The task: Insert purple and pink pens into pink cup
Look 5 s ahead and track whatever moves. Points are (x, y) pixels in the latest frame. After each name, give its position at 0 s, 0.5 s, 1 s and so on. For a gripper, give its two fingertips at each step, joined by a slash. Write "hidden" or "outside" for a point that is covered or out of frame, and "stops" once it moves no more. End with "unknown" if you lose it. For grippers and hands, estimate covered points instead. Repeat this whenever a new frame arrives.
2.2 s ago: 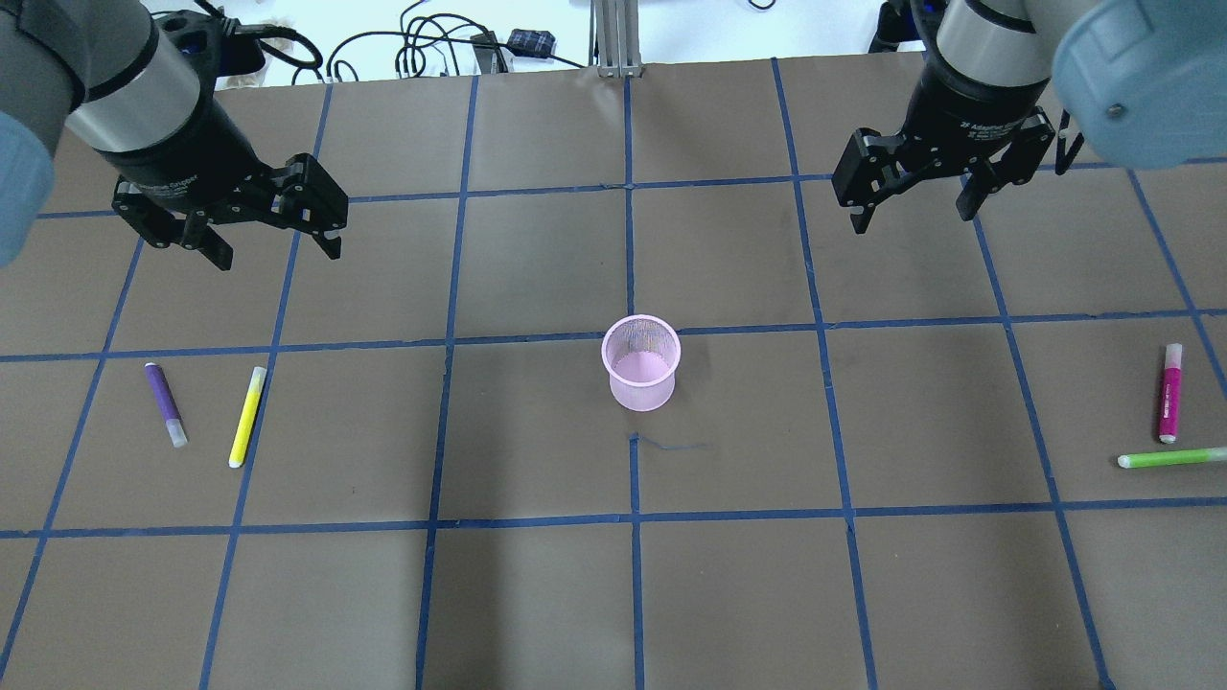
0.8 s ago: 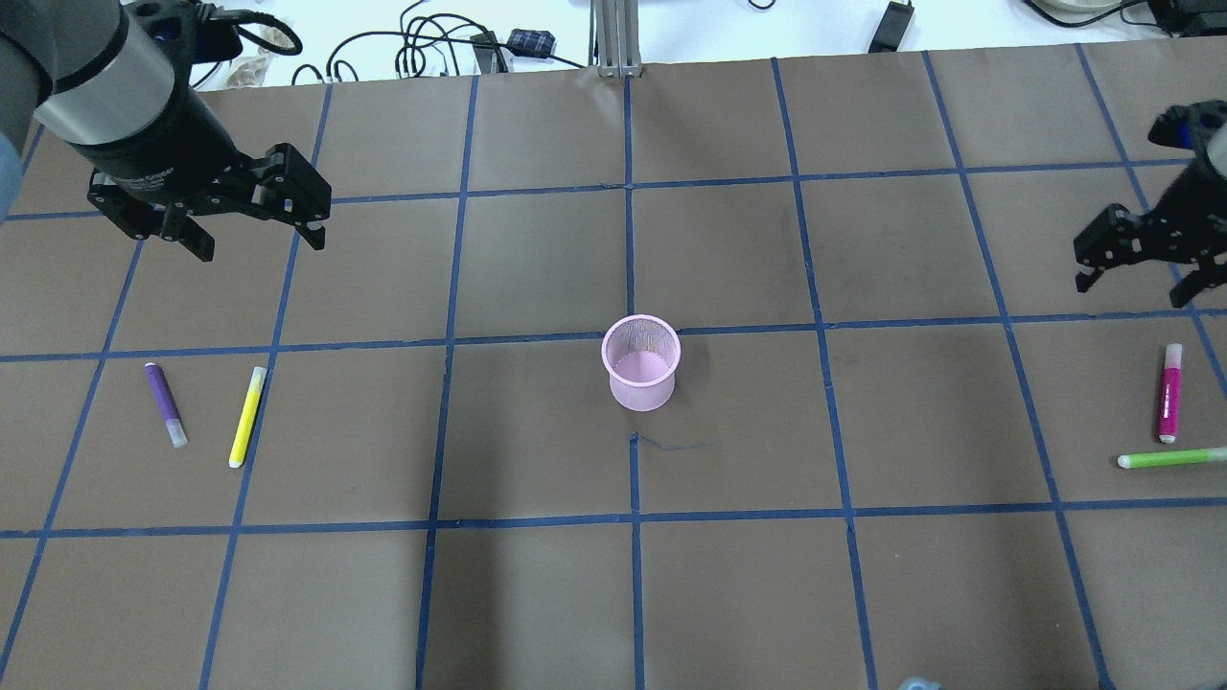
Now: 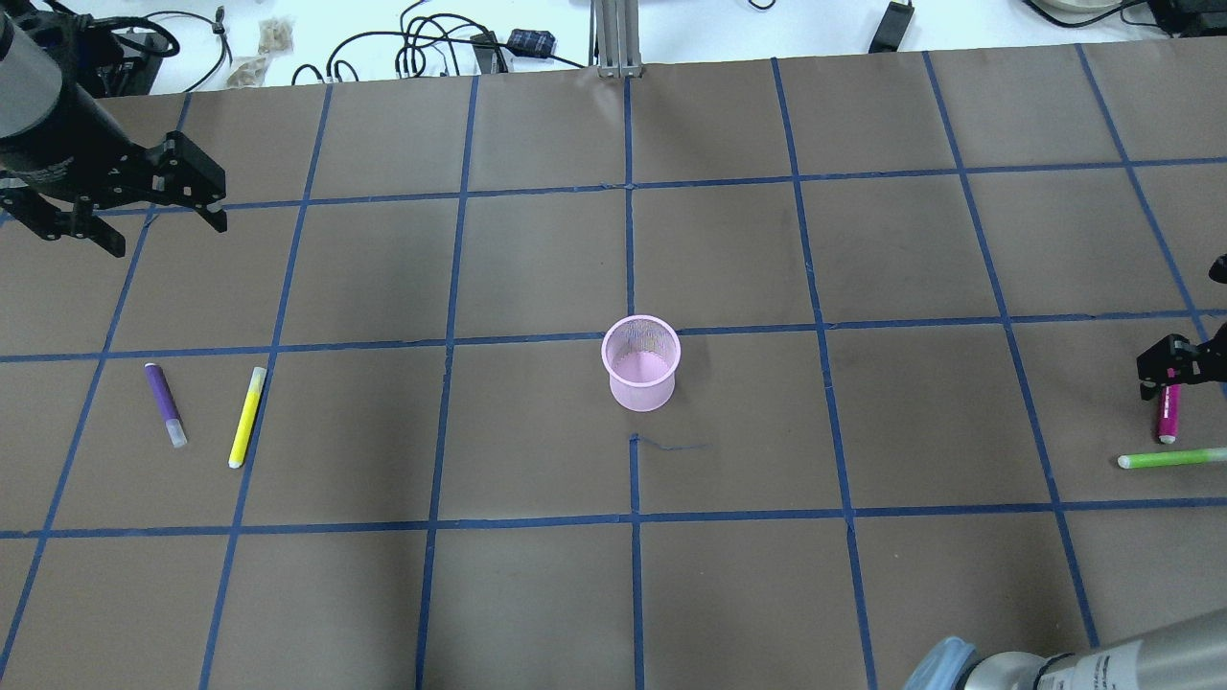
pink pen: (1169, 393) (1169, 393) (1169, 393) (1169, 393) (1165, 392) (1162, 377) (1135, 334) (964, 278) (735, 274) (617, 270) (596, 324)
purple pen: (165, 404) (165, 404) (165, 404) (165, 404) (165, 404) (165, 404) (165, 404) (165, 404) (167, 403) (136, 368) (105, 313)
robot's left gripper: (129, 248)/(222, 225) (58, 272)/(142, 244) (39, 323)/(114, 296) (75, 343)/(143, 316) (105, 363)/(168, 332) (123, 374)/(180, 345) (133, 378)/(183, 353) (138, 382)/(183, 360) (158, 376)/(170, 371) (123, 340)/(135, 335) (83, 280)/(97, 275)
robot's right gripper: (1150, 391)/outside (1127, 400)/(1206, 417) (1123, 406)/(1193, 420) (1124, 410)/(1185, 422) (1140, 415)/(1173, 421) (1157, 415)/(1172, 417) (1153, 364)/(1168, 366) (957, 300)/(969, 304) (711, 275)/(721, 285) (589, 268)/(596, 283) (573, 332)/(578, 346)

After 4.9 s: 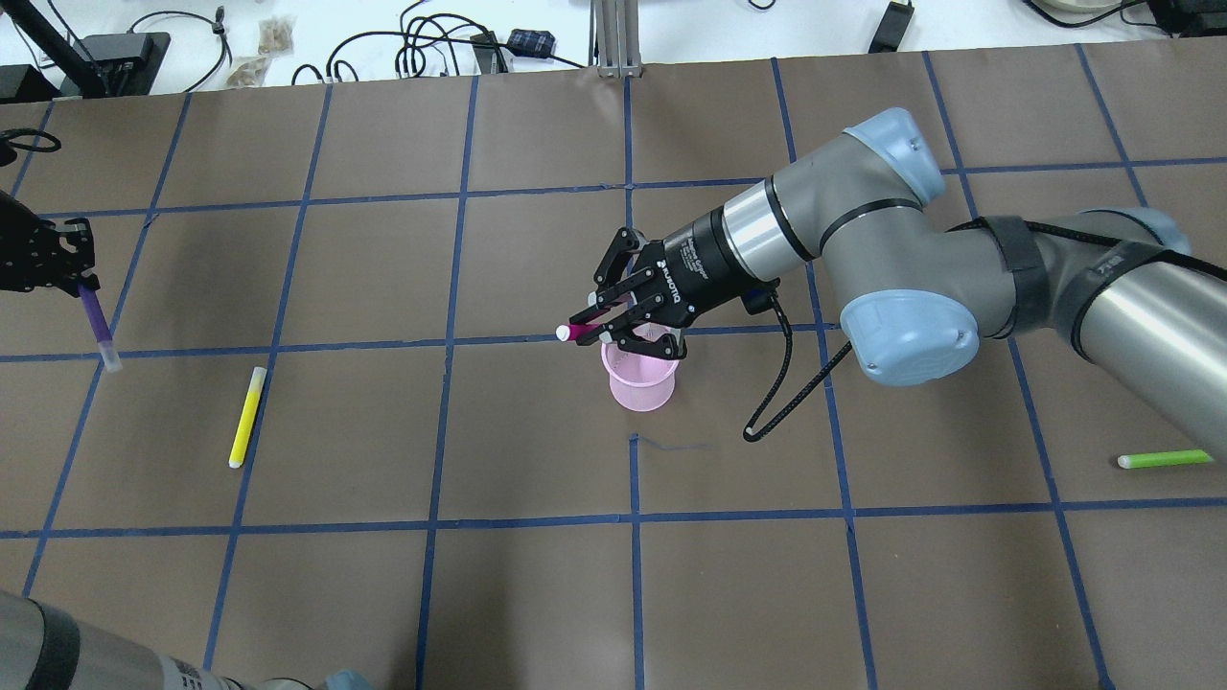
pink pen: (596, 322) (598, 334) (631, 361) (635, 366) (635, 366) (635, 366) hidden hidden hidden hidden hidden
purple pen: (96, 322) (161, 257) (225, 216) (323, 211) (434, 227) (527, 258) hidden hidden hidden hidden hidden
robot's left gripper: (82, 288)/(96, 283) (140, 220)/(155, 215) (200, 171)/(216, 165) (296, 171)/(311, 165) (409, 185)/(424, 178) (493, 219)/(506, 211) (552, 244)/(563, 235) (575, 261)/(586, 252) (591, 277)/(602, 268) (598, 284)/(611, 274) (610, 304)/(637, 284)
robot's right gripper: (573, 326)/(578, 340) (573, 341)/(577, 355) (579, 341)/(586, 361) (636, 267)/(660, 332) (733, 247)/(787, 302) (824, 237)/(909, 261) (849, 184)/(949, 188) (850, 204)/(947, 195) stops

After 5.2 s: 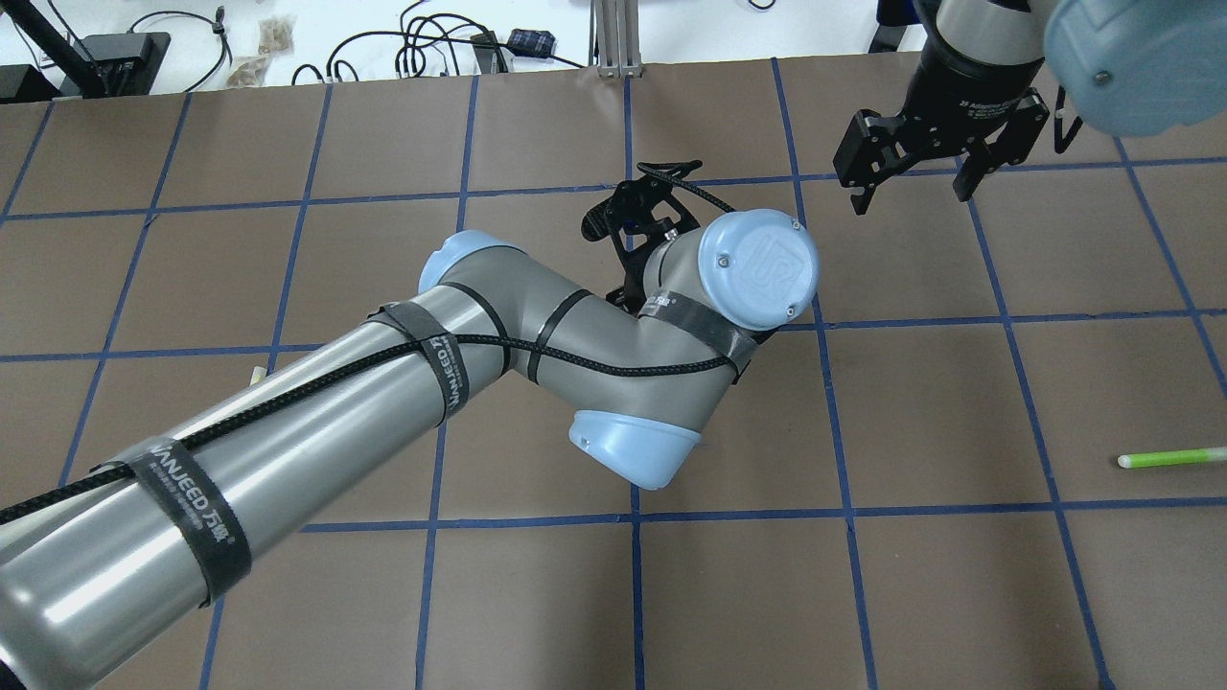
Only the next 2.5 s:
robot's left gripper: (600, 308)/(649, 275) (556, 268)/(633, 247) (458, 232)/(537, 223) (359, 244)/(440, 250) (286, 265)/(372, 277) (251, 286)/(339, 296)
robot's right gripper: (860, 208)/(954, 196) (861, 209)/(955, 197) (856, 204)/(951, 193) (851, 175)/(948, 165) (866, 154)/(972, 149) (864, 174)/(969, 172)

